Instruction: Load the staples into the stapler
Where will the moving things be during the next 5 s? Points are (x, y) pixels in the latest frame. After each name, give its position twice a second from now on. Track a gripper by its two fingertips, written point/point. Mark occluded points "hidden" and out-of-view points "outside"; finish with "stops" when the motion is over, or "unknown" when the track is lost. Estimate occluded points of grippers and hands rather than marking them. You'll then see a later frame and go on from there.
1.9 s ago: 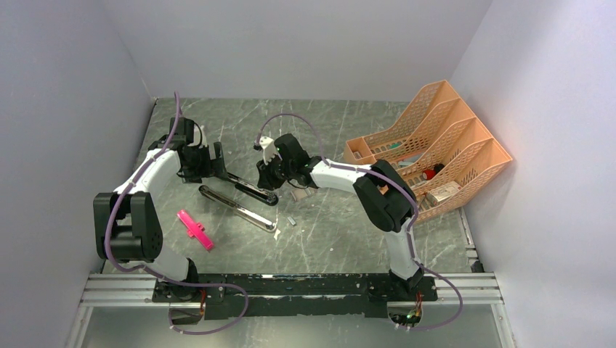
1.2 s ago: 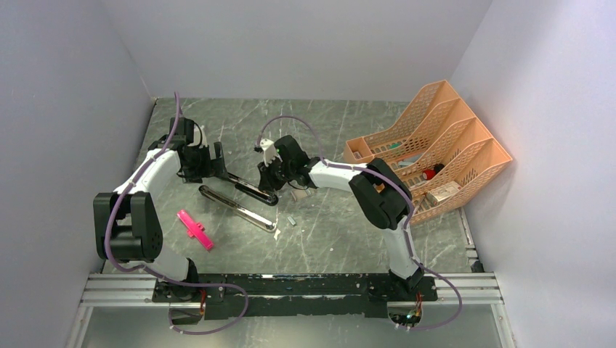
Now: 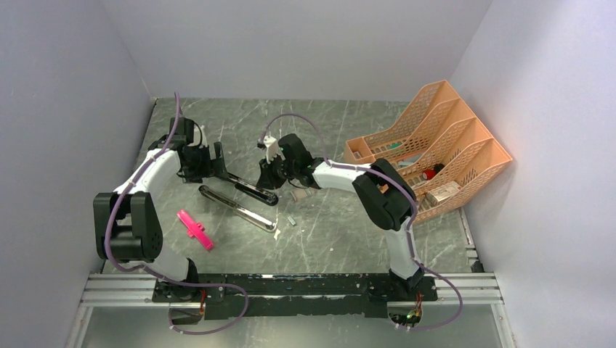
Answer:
robot's left gripper: (203, 181)/(227, 175) (204, 181)/(228, 175) (203, 180)/(227, 175) (200, 170)/(225, 165) (202, 169)/(227, 162) (206, 165)/(231, 158) (199, 160)/(225, 153) stops
robot's right gripper: (258, 185)/(259, 184) (261, 184)/(263, 182) (272, 216)/(273, 213) (270, 248)/(271, 244) (265, 248)/(266, 242) (268, 249)/(270, 242) (270, 251)/(271, 243) (267, 250)/(269, 242) stops

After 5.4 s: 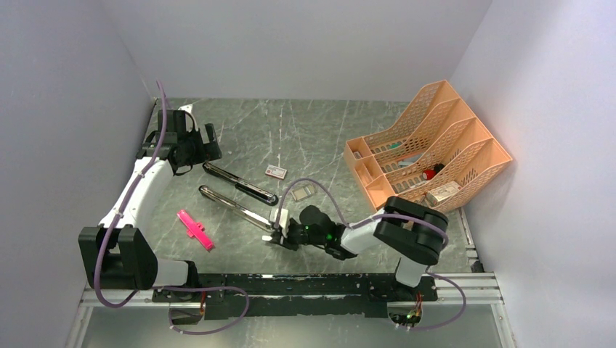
silver staple strip: (268, 238) (268, 198) (265, 184) (260, 178) (257, 178) stops
robot's right gripper: (269, 239)/(270, 236) (265, 197)/(267, 194) (263, 187)/(265, 184) (261, 182)/(263, 179) (257, 185)/(258, 183) stops

